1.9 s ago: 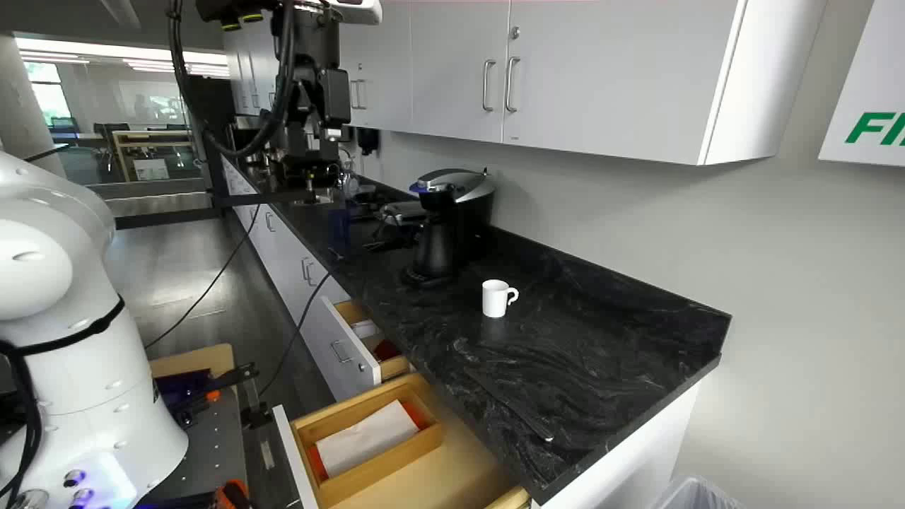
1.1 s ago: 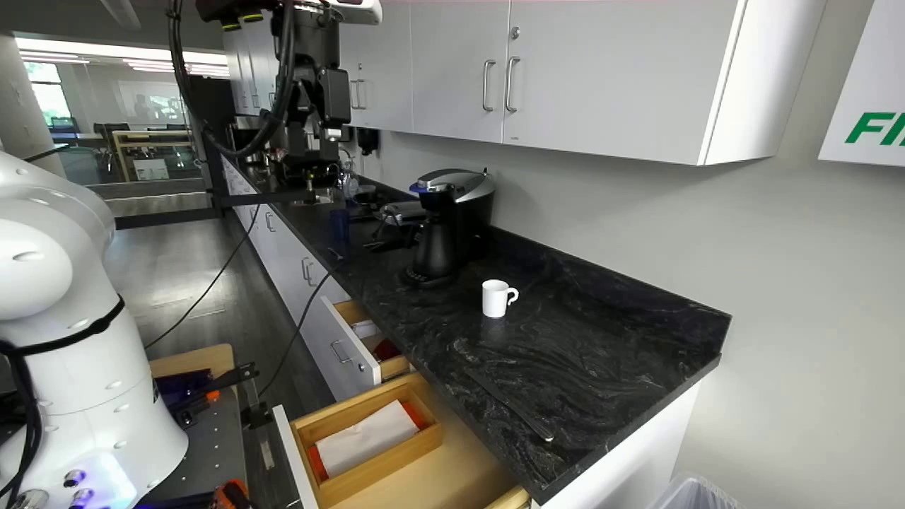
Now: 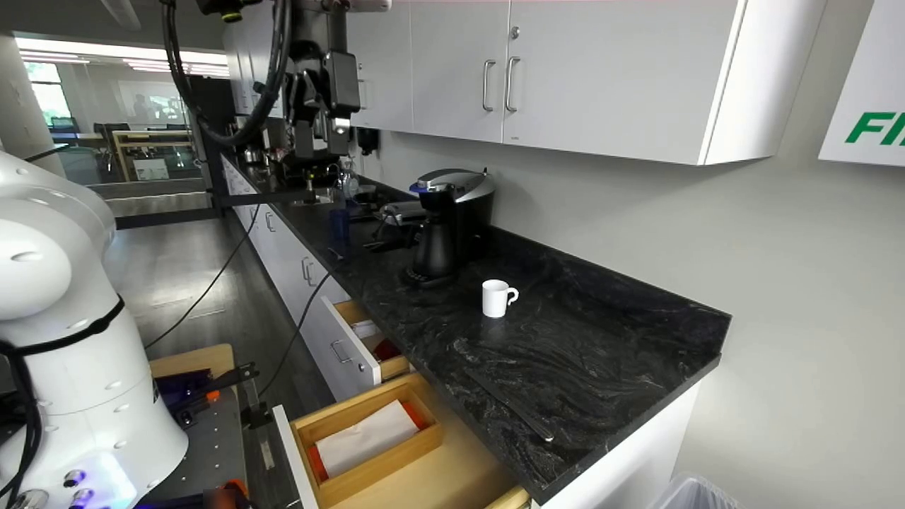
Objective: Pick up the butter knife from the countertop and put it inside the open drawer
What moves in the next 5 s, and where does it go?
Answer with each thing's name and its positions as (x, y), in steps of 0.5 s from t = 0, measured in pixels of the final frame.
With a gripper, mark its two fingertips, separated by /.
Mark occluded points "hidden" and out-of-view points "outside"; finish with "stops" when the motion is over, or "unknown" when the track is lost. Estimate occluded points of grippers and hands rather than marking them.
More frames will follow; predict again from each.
gripper: (340, 154)/(309, 157) (377, 133)/(337, 142) (459, 199)/(412, 197) (486, 229)/(439, 223) (488, 229)/(442, 223) (489, 229)/(442, 222) (488, 229)/(442, 222) (499, 254)/(445, 252) (522, 309)/(467, 319) (542, 327)/(498, 350) (541, 346)/(504, 371)

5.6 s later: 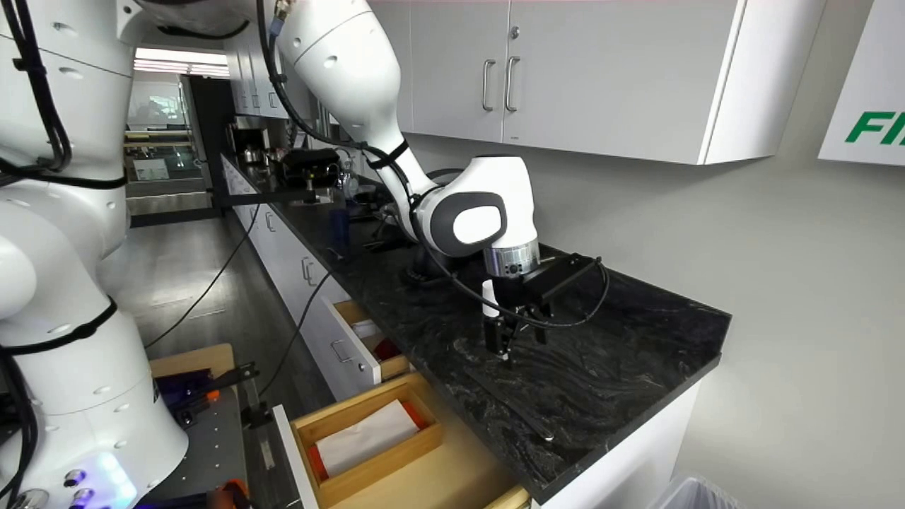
silver butter knife: (508, 403) (508, 403) (508, 403) (508, 403) (508, 403) (507, 403) (506, 403) (505, 392) (525, 346) (518, 336) (495, 319)
gripper: (542, 344)/(512, 368) (543, 359)/(514, 382) (545, 386)/(514, 408) (541, 399)/(508, 420) (538, 403)/(511, 421) (529, 411)/(518, 418) (524, 412)/(519, 415) (524, 405)/(519, 408) (539, 355)/(533, 357) (533, 341)/(527, 343) (500, 324)/(493, 324)

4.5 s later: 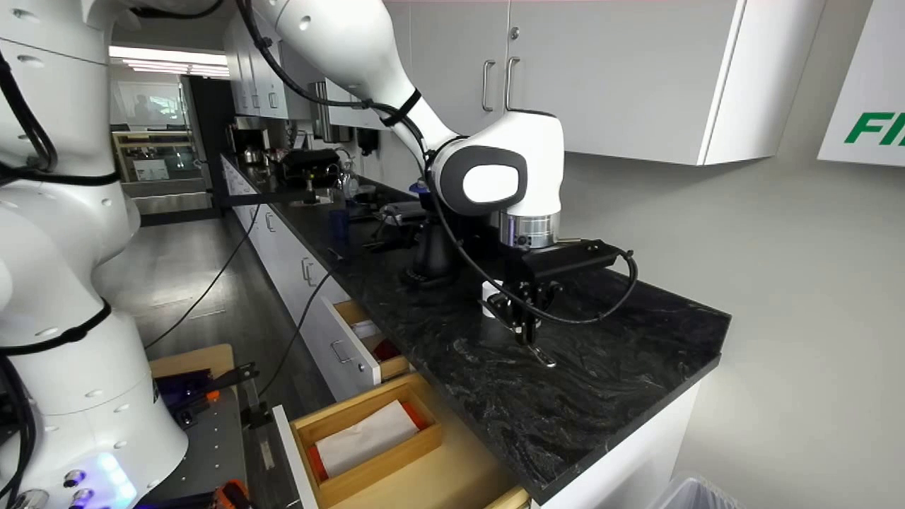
silver butter knife: (518, 335) (493, 317) (476, 299) (462, 306) (440, 318) (414, 324) (382, 332) (364, 336) (363, 348) (378, 356) (393, 353)
gripper: (530, 341)/(524, 343) (499, 321)/(492, 322) (478, 298)/(472, 298) (461, 314)/(456, 313) (430, 329)/(427, 327) (406, 330)/(404, 327) (367, 337)/(367, 335) (344, 336)/(345, 333) (346, 349)/(346, 347) (372, 360)/(369, 358) (386, 356)/(382, 355)

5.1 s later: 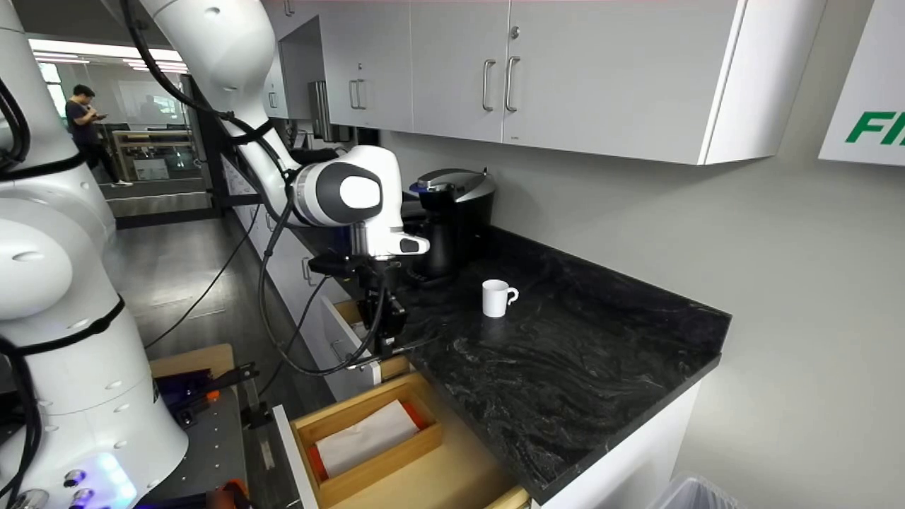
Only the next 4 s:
silver butter knife: (394, 352) (397, 357) (392, 366) (385, 370) (377, 373) (373, 374) (371, 373) (369, 392) (366, 417)
gripper: (388, 356)/(384, 354) (392, 362)/(388, 360) (384, 374)/(380, 371) (370, 377)/(368, 374) (362, 381)/(360, 378) (361, 380)/(359, 377) (360, 379)/(358, 376) (359, 378)/(357, 375) (362, 381)/(354, 368)

